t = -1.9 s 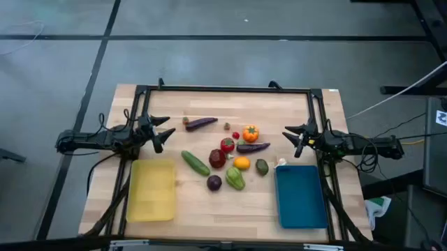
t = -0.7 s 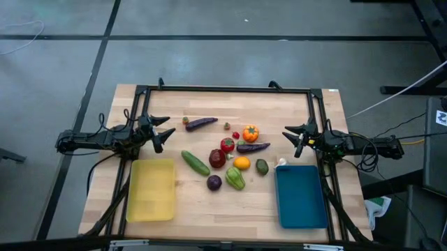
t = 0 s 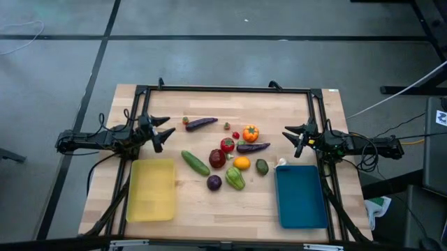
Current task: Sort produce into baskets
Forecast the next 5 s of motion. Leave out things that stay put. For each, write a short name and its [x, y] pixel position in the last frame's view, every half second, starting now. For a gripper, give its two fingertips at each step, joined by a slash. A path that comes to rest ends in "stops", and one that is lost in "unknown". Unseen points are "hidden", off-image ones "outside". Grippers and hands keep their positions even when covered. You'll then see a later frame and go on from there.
long purple eggplant: [200, 123] [200, 123] [200, 123] [200, 123] [200, 123] [200, 123] [200, 123] [198, 123] [192, 127] [175, 153] [158, 177]
robot's left gripper: [171, 119]/[175, 129] [169, 115]/[172, 123] [176, 109]/[182, 118] [190, 99]/[199, 108] [203, 103]/[211, 112] [202, 115]/[208, 124] [198, 119]/[204, 129] [201, 120]/[204, 125] [190, 127]/[193, 132] [176, 150]/[181, 155] [157, 180]/[164, 183]

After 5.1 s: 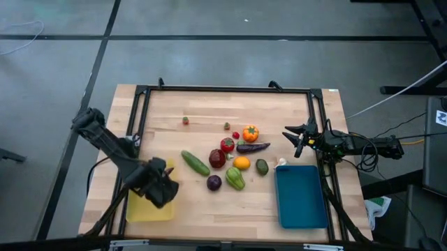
long purple eggplant: [155, 181] [157, 185] [158, 187] [159, 188] [161, 193] stops
robot's left gripper: [155, 183]/[162, 186] [155, 186]/[162, 190] [155, 186]/[162, 190] [154, 186]/[162, 190] [153, 184]/[163, 192] [156, 181]/[166, 189] [159, 180]/[168, 188] [168, 166]/[177, 175] [195, 147]/[200, 157] [200, 134]/[204, 145] [200, 134]/[204, 145]
robot's right gripper: [282, 133]/[285, 128] [282, 133]/[285, 128] [282, 133]/[285, 128] [282, 133]/[285, 128] [282, 132]/[285, 127] [281, 135]/[286, 124] [284, 131]/[288, 118] [273, 128]/[280, 114] [257, 131]/[263, 116] [248, 138]/[251, 122] [250, 135]/[254, 120]

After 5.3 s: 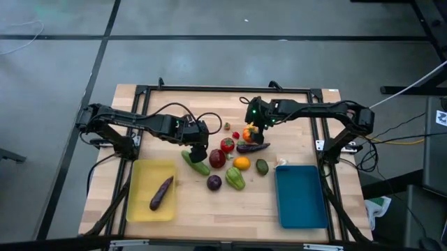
orange ribbed tomato: [251, 133] [251, 133] [251, 133] [253, 134] [262, 144] hidden hidden hidden [292, 176] stops
robot's left gripper: [200, 134]/[204, 145] [200, 134]/[204, 145] [200, 134]/[205, 145] [200, 134]/[205, 145] [201, 134]/[204, 145] [203, 134]/[206, 145] [209, 133]/[212, 144] [209, 133]/[212, 144] [208, 133]/[212, 145] [208, 134]/[211, 145] [209, 148]/[208, 160]
robot's right gripper: [249, 137]/[253, 122] [248, 139]/[251, 125] [248, 137]/[251, 126] [253, 136]/[256, 124] [261, 151]/[263, 138] [281, 177]/[282, 162] [296, 187]/[297, 171] [294, 188]/[294, 173] [292, 185]/[292, 171] stops

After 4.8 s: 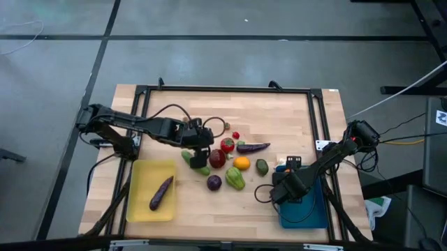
green cucumber: [196, 163] [196, 167] [200, 171] [202, 173] [201, 172] [184, 174] [167, 179] [154, 194] [150, 197] stops
robot's left gripper: [209, 140]/[210, 152] [207, 155]/[205, 167] [205, 164]/[201, 175] [204, 165]/[201, 175] [202, 165]/[200, 172] [198, 155]/[200, 164] [175, 170]/[181, 177] [161, 179]/[168, 185] [157, 182]/[164, 188] stops
robot's right gripper: [292, 187]/[292, 169] [297, 182]/[296, 165] [293, 182]/[292, 165] [282, 173]/[282, 154] [275, 155]/[276, 137] [259, 141]/[260, 123] [252, 141]/[251, 124] [248, 144]/[246, 127] [238, 145]/[237, 128] stops

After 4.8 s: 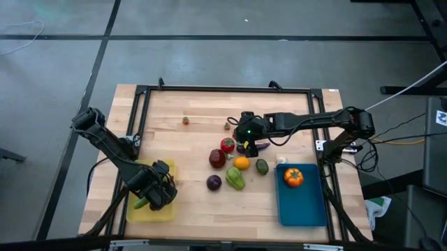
red tomato: [227, 145] [227, 145] [227, 145] [227, 145] [227, 145] [227, 145] [227, 145] [228, 146] [228, 147] [232, 145] [238, 144]
robot's left gripper: [156, 182]/[164, 188] [159, 184]/[166, 190] [160, 185]/[167, 191] [153, 185]/[164, 192] [157, 181]/[167, 189] [162, 178]/[171, 186] [164, 178]/[173, 186] [164, 177]/[174, 185] [165, 177]/[175, 185] [169, 176]/[178, 184] [181, 165]/[189, 174]
robot's right gripper: [238, 145]/[237, 128] [238, 145]/[237, 128] [238, 145]/[237, 128] [238, 145]/[237, 128] [237, 147]/[235, 131] [232, 150]/[227, 134] [231, 150]/[227, 135] [229, 152]/[225, 138] [229, 153]/[225, 140] [231, 151]/[227, 140] [239, 151]/[235, 139]

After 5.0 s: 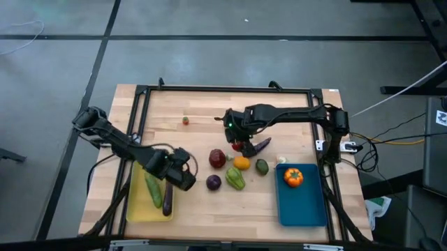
red tomato: [238, 144] [254, 162] hidden hidden hidden hidden hidden [305, 215] [294, 213] [289, 209] [289, 204]
robot's left gripper: [181, 165]/[189, 174] [201, 146]/[206, 157] [206, 135]/[208, 147] [209, 133]/[211, 145] [210, 127]/[213, 138] [210, 127]/[213, 138] [206, 117]/[211, 127] [204, 112]/[210, 122] [206, 117]/[211, 127] [206, 117]/[211, 127] [209, 124]/[212, 135]
robot's right gripper: [239, 151]/[235, 139] [255, 172]/[252, 160] [269, 192]/[270, 177] [285, 210]/[291, 196] [288, 210]/[293, 197] [289, 210]/[294, 197] [288, 212]/[295, 195] [290, 209]/[298, 191] [275, 194]/[283, 176] [261, 188]/[268, 170] [255, 180]/[263, 164]

